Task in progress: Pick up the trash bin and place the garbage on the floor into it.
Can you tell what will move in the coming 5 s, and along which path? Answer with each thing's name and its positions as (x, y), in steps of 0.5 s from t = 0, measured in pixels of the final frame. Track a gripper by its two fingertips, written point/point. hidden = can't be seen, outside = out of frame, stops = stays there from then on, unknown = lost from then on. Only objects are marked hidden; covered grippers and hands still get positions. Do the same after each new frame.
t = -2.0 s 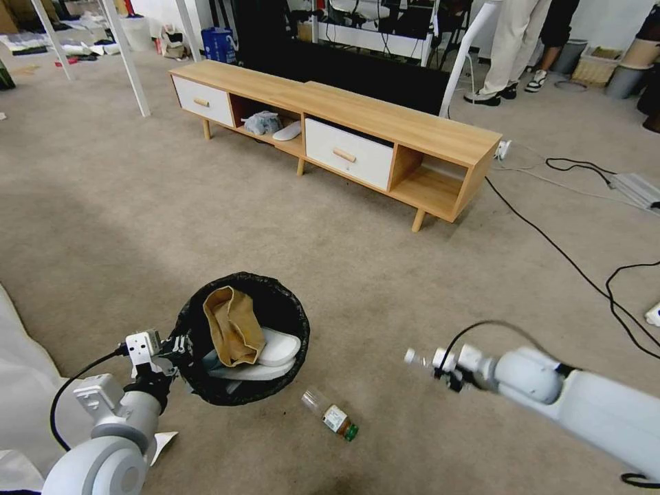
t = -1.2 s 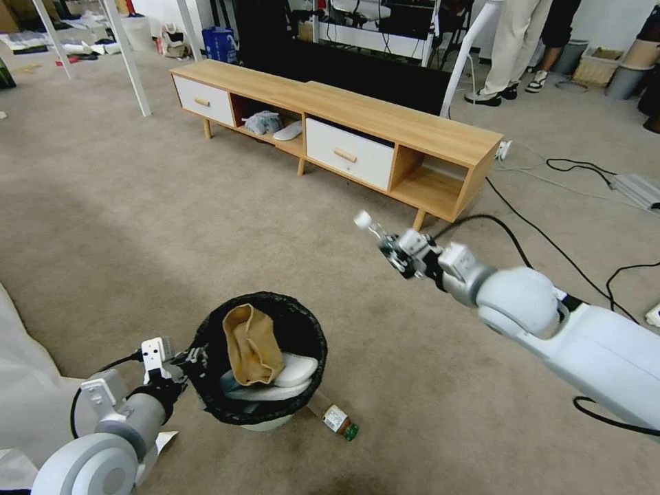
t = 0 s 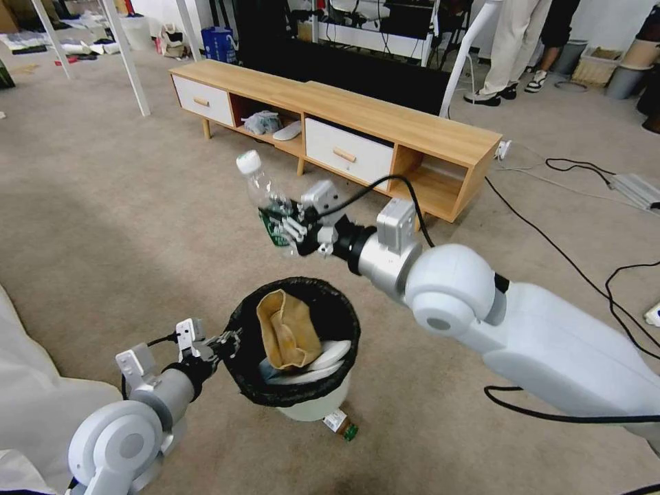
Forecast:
trash bin with black liner: (294, 348) (287, 328) (286, 316) (280, 315) (274, 314) (273, 314) (279, 315) (280, 316) (275, 319) (268, 322) (269, 325)
clear water bottle with green label and white cap: (270, 205) (270, 238) (270, 251) (267, 260) (264, 270) (264, 282) (270, 291) (274, 289) (269, 299) (271, 306) (275, 310)
robot's left gripper: (243, 326)/(243, 326) (236, 305)/(236, 305) (233, 297)/(234, 297) (231, 297)/(231, 297) (223, 296)/(224, 296) (221, 295)/(221, 294) (227, 296)/(228, 296) (228, 297)/(228, 297) (221, 302)/(222, 302) (216, 305)/(216, 305) (217, 309)/(218, 309)
robot's right gripper: (273, 200)/(265, 206) (272, 231)/(265, 238) (272, 245)/(265, 252) (263, 256)/(256, 264) (264, 268)/(257, 276) (266, 278)/(260, 286) (273, 288)/(267, 295) (278, 284)/(266, 299) (284, 269)/(254, 306) (278, 261)/(244, 303) (275, 255)/(240, 298)

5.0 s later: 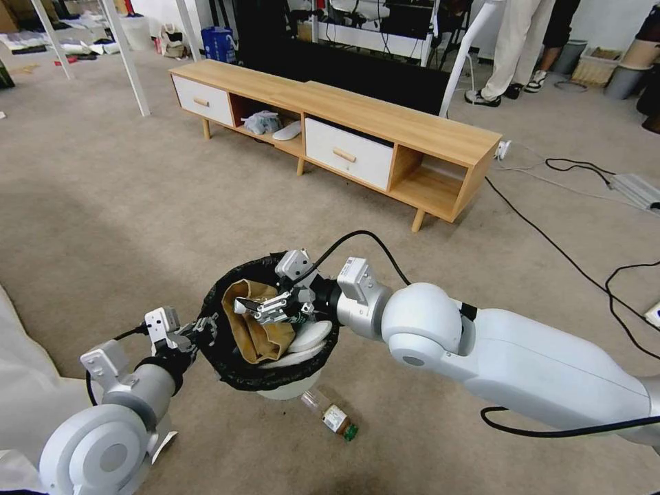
trash bin with black liner: (269, 325) (269, 328) (255, 323) (251, 320) (243, 320) (227, 311) (224, 309) (221, 306) (219, 305) (219, 306) (222, 310)
clear water bottle with green label and white cap: (275, 310) (275, 310) (260, 304) (257, 300) (249, 301) (231, 294) (228, 291) (226, 289) (223, 287) (225, 288) (227, 291)
robot's left gripper: (217, 309)/(218, 309) (218, 312)/(218, 312) (205, 311)/(205, 311) (200, 306)/(200, 306) (191, 306)/(192, 306) (174, 301)/(174, 301) (165, 297)/(165, 297) (165, 295)/(166, 294) (165, 295)/(165, 295) (167, 295)/(168, 295) (170, 298)/(170, 298)
robot's right gripper: (275, 255)/(240, 298) (276, 241)/(240, 286) (292, 222)/(253, 267) (327, 228)/(287, 266) (337, 231)/(297, 266) (335, 278)/(299, 312) (316, 303)/(282, 335) (317, 354)/(280, 374) (323, 381)/(286, 394) (342, 388)/(308, 398) (347, 389)/(314, 400)

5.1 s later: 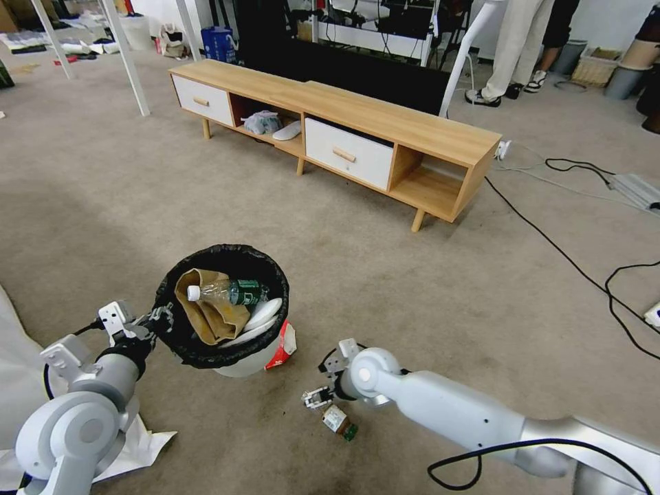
clear water bottle with green label and white cap: (228, 292) (228, 293) (228, 294) (228, 295) (229, 296) (234, 298) (238, 301) stops
clear bottle with white-brown label and green cap: (330, 415) (330, 415) (330, 415) (329, 416) (329, 416) (313, 438) stops
robot's left gripper: (171, 300)/(171, 299) (171, 301)/(171, 301) (172, 302)/(172, 302) (171, 303)/(171, 303) (174, 304)/(174, 304) (179, 306)/(179, 306) (183, 308)/(183, 308) (182, 308)/(182, 308) stops
robot's right gripper: (340, 391)/(307, 402) (331, 397)/(298, 409) (336, 398)/(304, 408) (334, 398)/(303, 410) (334, 401)/(305, 413) (309, 421)/(295, 427) (297, 415)/(297, 415) (306, 408)/(296, 413) (317, 411)/(286, 425) (321, 415)/(285, 431) (321, 417)/(286, 432)

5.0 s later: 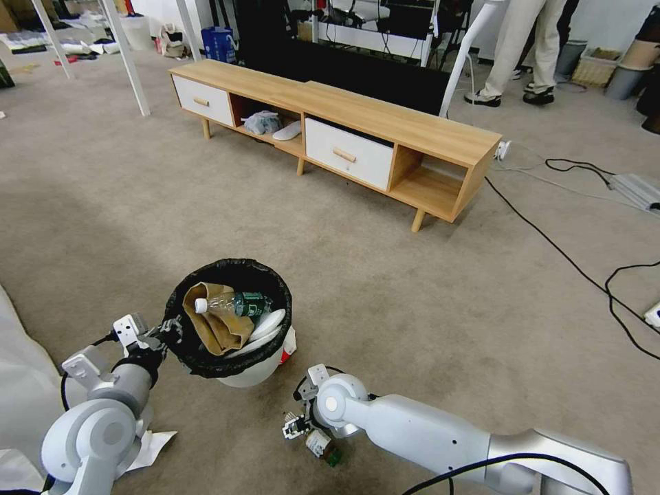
trash bin with black liner: (229, 322) (229, 323) (231, 324) (232, 325) (232, 324) (233, 326) (232, 328) (233, 328) (237, 337) (246, 354) (265, 372)
clear water bottle with green label and white cap: (234, 304) (234, 304) (235, 306) (236, 307) (236, 306) (238, 309) (237, 310) (238, 310) (242, 320) (250, 337) (270, 355)
clear bottle with white-brown label and green cap: (313, 438) (313, 438) (313, 438) (311, 439) (305, 449) (312, 424) (340, 381) (361, 351) (365, 310) (359, 267) (332, 231)
robot's left gripper: (180, 312)/(180, 312) (180, 313)/(180, 312) (182, 315)/(182, 315) (182, 315)/(182, 315) (183, 314)/(183, 314) (184, 316)/(185, 316) (183, 317)/(183, 317) (180, 312)/(180, 312) (186, 321)/(186, 321) (191, 340)/(191, 339) (216, 357)/(216, 357)
robot's right gripper: (321, 417)/(286, 432) (320, 418)/(286, 434) (323, 420)/(290, 435) (316, 422)/(294, 433) (302, 434)/(292, 439) (302, 411)/(292, 416) (343, 353)/(333, 357) (358, 341)/(347, 345) (358, 292)/(347, 297) (360, 250)/(348, 255) (330, 209)/(317, 216)

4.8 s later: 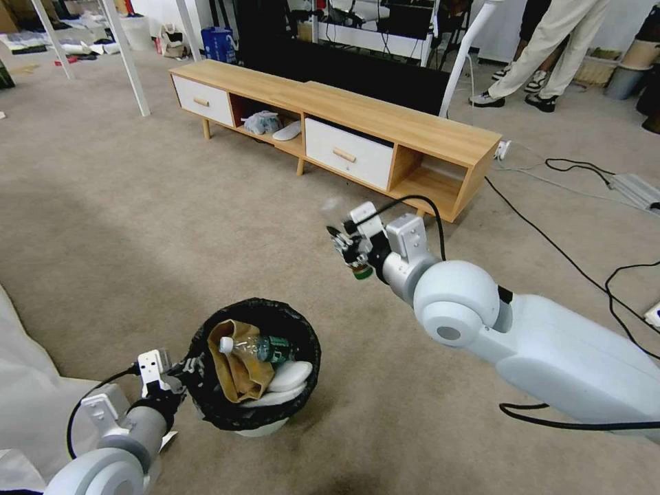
trash bin with black liner: (254, 366) (283, 382) (306, 376) (310, 364) (309, 358) (309, 357) (307, 354) (303, 351) (300, 352) (296, 352) (286, 350)
clear water bottle with green label and white cap: (258, 349) (288, 364) (311, 356) (316, 341) (315, 334) (317, 337) (316, 340) (313, 337) (308, 341) (304, 341) (290, 337)
clear bottle with white-brown label and green cap: (346, 239) (311, 219) (301, 250) (302, 275) (306, 288) (307, 295) (308, 302) (307, 302) (317, 320) (316, 322) (304, 319)
robot's left gripper: (203, 348)/(203, 348) (235, 361)/(235, 361) (267, 359)/(267, 359) (258, 342)/(259, 342) (258, 337)/(258, 337) (259, 335)/(259, 335) (258, 334)/(258, 334) (255, 333)/(255, 333) (252, 336)/(253, 335) (249, 335)/(249, 335) (235, 335)/(235, 335)
robot's right gripper: (344, 220)/(331, 227) (306, 199)/(292, 208) (286, 230)/(273, 241) (296, 257)/(283, 267) (297, 268)/(285, 278) (296, 276)/(285, 286) (298, 285)/(287, 295) (297, 283)/(282, 298) (309, 270)/(273, 307) (307, 268)/(270, 307) (304, 229)/(264, 272)

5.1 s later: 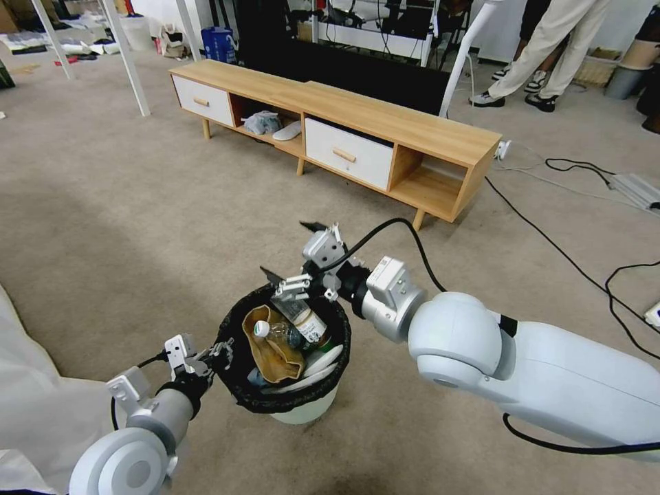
trash bin with black liner: (284, 350) (268, 348) (239, 346) (231, 347) (230, 350) (232, 349) (229, 346) stops
clear water bottle with green label and white cap: (287, 336) (266, 333) (237, 331) (229, 332) (228, 335) (230, 334) (226, 331) stops
clear bottle with white-brown label and green cap: (301, 319) (287, 313) (261, 312) (253, 312) (252, 315) (254, 314) (250, 312) stops
robot's left gripper: (232, 335)/(233, 334) (214, 334)/(214, 334) (182, 335)/(182, 335) (170, 337)/(171, 337) (171, 338)/(171, 338) (176, 338)/(176, 338) (172, 336)/(172, 335) stops
robot's right gripper: (306, 219)/(265, 263) (321, 199)/(273, 237) (346, 203)/(298, 234) (369, 216)/(322, 240) (365, 216)/(318, 240) (364, 216)/(318, 240) (364, 218)/(318, 241) (366, 222)/(320, 245) (366, 227)/(320, 249) stops

